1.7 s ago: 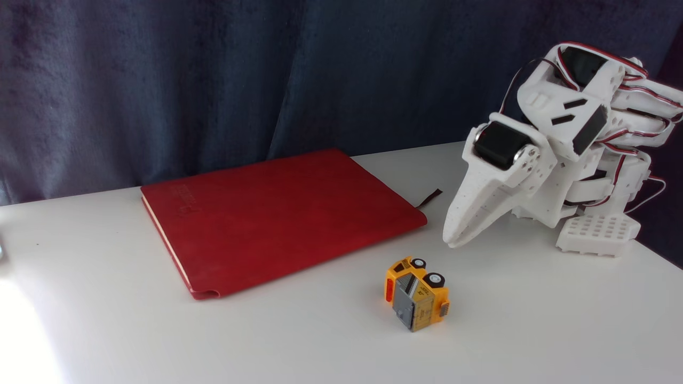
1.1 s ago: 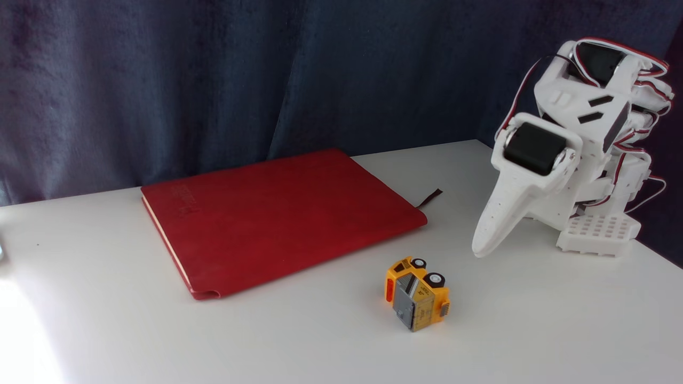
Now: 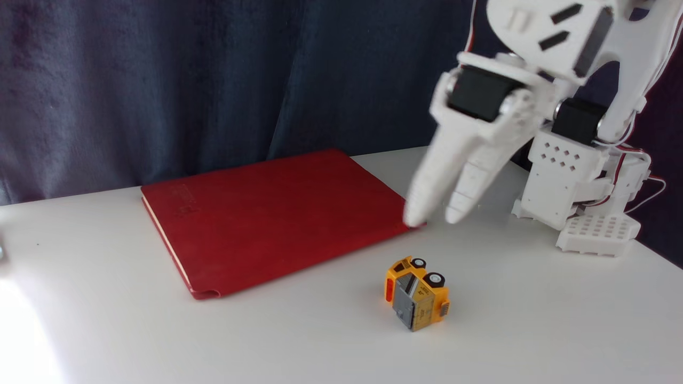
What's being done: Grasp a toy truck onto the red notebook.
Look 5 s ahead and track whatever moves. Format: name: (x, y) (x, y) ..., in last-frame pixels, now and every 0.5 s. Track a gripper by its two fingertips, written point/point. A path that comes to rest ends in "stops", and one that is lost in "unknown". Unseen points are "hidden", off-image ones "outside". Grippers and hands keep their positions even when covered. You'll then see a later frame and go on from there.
yellow toy truck: (417, 293) (417, 293) (417, 293) (417, 293) (418, 293) (421, 293) (424, 292) (435, 242) (447, 193) (380, 153) (342, 169)
gripper: (450, 228)/(428, 228) (398, 240)/(363, 231) (424, 267)/(377, 278) (438, 267)/(396, 282) (443, 291)/(406, 311) (441, 294)/(413, 310) (424, 282)/(402, 292) (432, 286)/(418, 294) (452, 238)/(443, 242) (353, 151)/(339, 153) (343, 174)/(330, 178)

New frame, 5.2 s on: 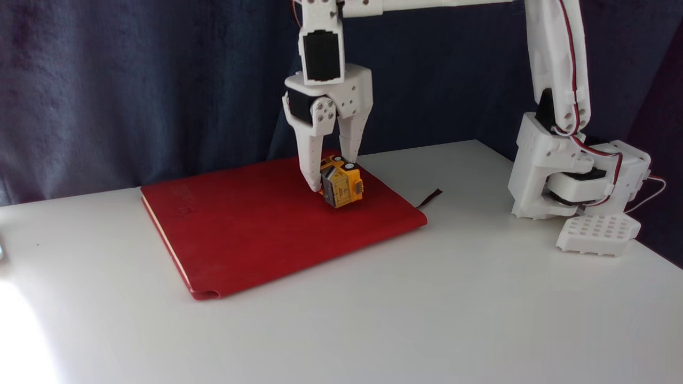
gripper: (338, 182)/(325, 187) (333, 178)/(303, 190) (365, 138)/(336, 146) (423, 156)/(420, 155) (434, 188)/(430, 184) (448, 211)/(442, 204) (464, 230)/(460, 226) (489, 261)/(489, 260) (493, 262)/(493, 262) (481, 256)/(481, 256) (467, 247)/(467, 247)

